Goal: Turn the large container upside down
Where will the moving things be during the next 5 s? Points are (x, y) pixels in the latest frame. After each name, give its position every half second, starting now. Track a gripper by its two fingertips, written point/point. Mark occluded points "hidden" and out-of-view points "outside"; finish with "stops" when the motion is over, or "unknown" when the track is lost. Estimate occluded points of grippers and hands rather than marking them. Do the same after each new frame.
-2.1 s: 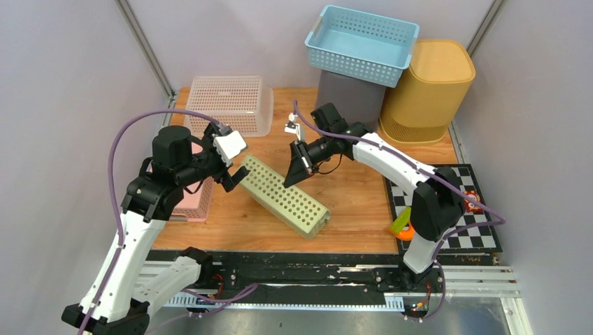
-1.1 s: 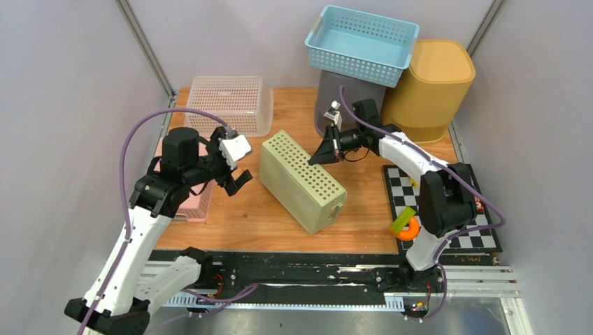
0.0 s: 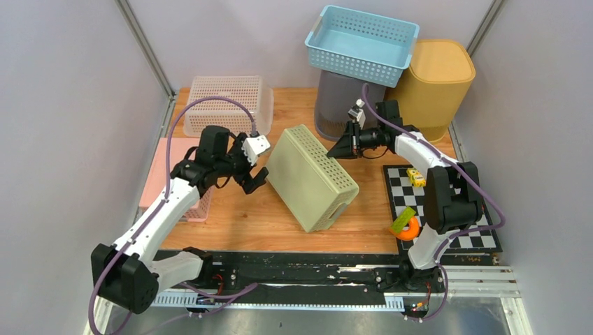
green perforated basket: (310, 180) (309, 181) (306, 183) (304, 185) (300, 188) (285, 196) (276, 194) (269, 189) (264, 187) (260, 187) (257, 188)
robot's left gripper: (252, 158)/(266, 181) (254, 164)/(267, 185) (251, 163)/(266, 183) (251, 166)/(265, 186) (246, 167)/(262, 186) (237, 165)/(253, 184) (227, 160)/(246, 178) (217, 157)/(237, 174) (208, 157)/(230, 173) (204, 152)/(227, 167) (204, 150)/(226, 165)
robot's right gripper: (327, 155)/(328, 156) (329, 158)/(330, 160) (330, 166)/(331, 168) (329, 169)/(331, 171) (324, 174)/(327, 176) (315, 185)/(318, 187) (307, 186)/(311, 188) (300, 179)/(304, 181) (295, 176)/(298, 177) (288, 174)/(292, 175) (288, 175)/(292, 176)

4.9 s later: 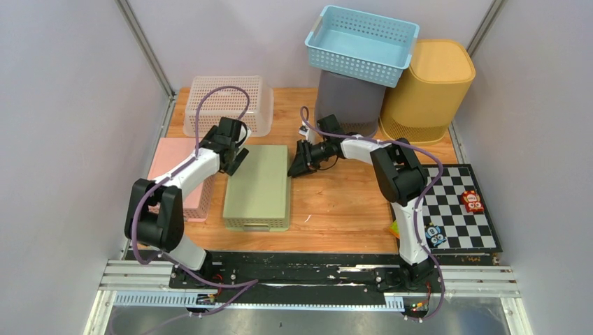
robot's left gripper: (204, 151)/(225, 166) (206, 144)/(228, 159) (208, 140)/(230, 155) (206, 142)/(228, 156) (204, 144)/(227, 158) (201, 141)/(225, 155) (204, 146)/(229, 161) (210, 150)/(234, 166) stops
robot's right gripper: (287, 175)/(292, 176) (287, 172)/(291, 173) (286, 172)/(291, 173) (285, 170)/(290, 171) (287, 169)/(292, 170) (297, 159)/(303, 158) (315, 155)/(321, 146) (340, 95)/(360, 67) (349, 64)/(373, 40) (349, 83)/(366, 62) (355, 81)/(366, 66)

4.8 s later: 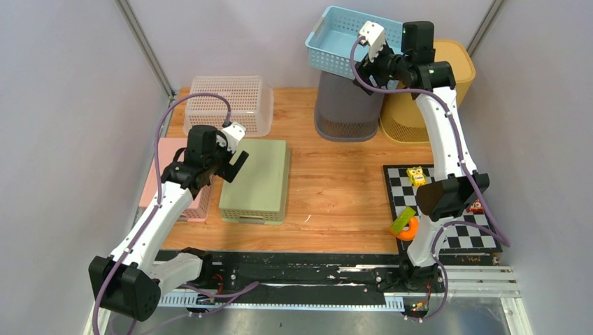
blue perforated basket: (361, 46) (363, 47) (361, 49) (349, 85) (335, 128) (331, 145) (331, 156) (332, 162) (330, 164) (336, 164) (348, 160)
robot's left gripper: (210, 150)/(234, 166) (210, 150)/(234, 166) (210, 150)/(234, 165) (210, 149)/(234, 165) (221, 138)/(244, 158) (240, 139)/(259, 163) (266, 141)/(281, 166) (282, 145)/(294, 171) (288, 148)/(300, 174) (290, 146)/(303, 172) (291, 145)/(304, 171)
robot's right gripper: (354, 82)/(367, 64) (357, 77)/(364, 67) (359, 73)/(359, 72) (357, 95)/(358, 94) (342, 137)/(342, 137) (337, 150)/(337, 150) (334, 154)/(334, 154) (332, 158)/(333, 158) (332, 161)/(332, 161) (333, 159)/(333, 159) (357, 153)/(357, 153)

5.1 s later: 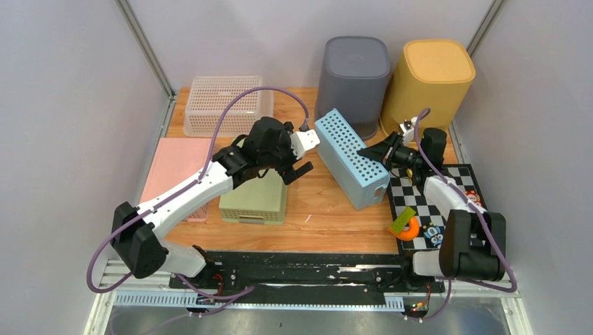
blue perforated basket: (352, 158) (359, 158) (367, 158) (373, 157) (376, 158) (379, 161) (383, 164) (377, 165) (368, 167) (350, 176) (345, 180)
robot's right gripper: (359, 152)/(359, 154) (364, 152)/(364, 153) (375, 152)/(375, 154) (387, 147)/(388, 150) (394, 147)/(395, 150) (395, 153)/(396, 155) (402, 157)/(403, 159) (405, 163)/(406, 165) (399, 170)/(399, 172) (378, 177)/(378, 179) (371, 185)/(372, 186)

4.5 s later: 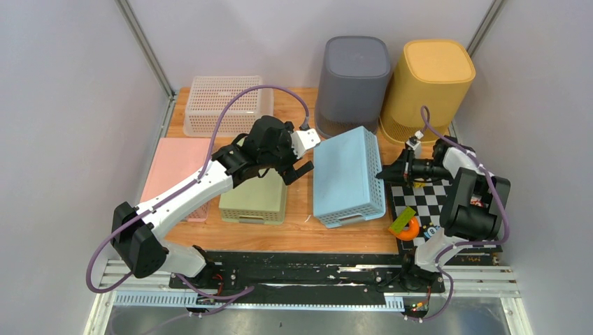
blue perforated basket: (348, 177) (344, 180) (336, 185) (315, 191) (315, 190) (316, 190) (325, 188) (336, 187) (341, 184) stops
robot's left gripper: (292, 146)/(305, 172) (292, 146)/(305, 172) (293, 146)/(306, 172) (295, 152)/(307, 178) (290, 163)/(294, 191) (282, 175)/(282, 202) (290, 174)/(292, 201) (296, 160)/(300, 186) (292, 148)/(298, 173) (295, 139)/(304, 162) (274, 123)/(290, 147)
robot's right gripper: (377, 178)/(378, 179) (371, 185)/(371, 187) (370, 182)/(371, 184) (374, 184)/(375, 185) (365, 174)/(372, 172) (355, 180)/(362, 177) (356, 182)/(365, 178) (357, 182)/(366, 178) (357, 184)/(366, 181) (363, 181)/(373, 177) (366, 178)/(376, 175)

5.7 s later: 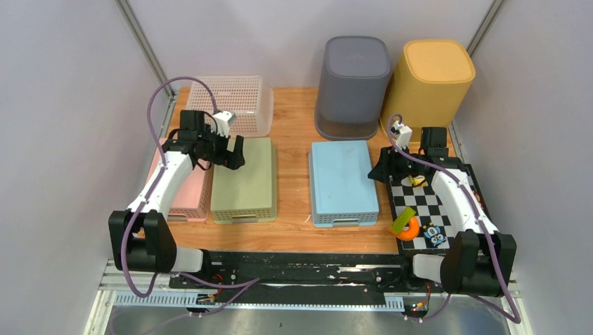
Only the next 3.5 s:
green perforated basket: (245, 180) (245, 180) (246, 180) (254, 182) (258, 183) stops
robot's left gripper: (223, 153)/(244, 161) (214, 162)/(236, 164) (219, 169)/(240, 169) (228, 172)/(249, 174) (236, 173)/(256, 177) (229, 156)/(250, 162) (219, 150)/(242, 165) (212, 164)/(235, 189)
robot's right gripper: (369, 175)/(379, 172) (371, 174)/(381, 171) (371, 174)/(381, 171) (371, 174)/(381, 171) (371, 174)/(381, 171) (384, 167)/(397, 162) (383, 171)/(404, 154) (377, 200)/(394, 172)

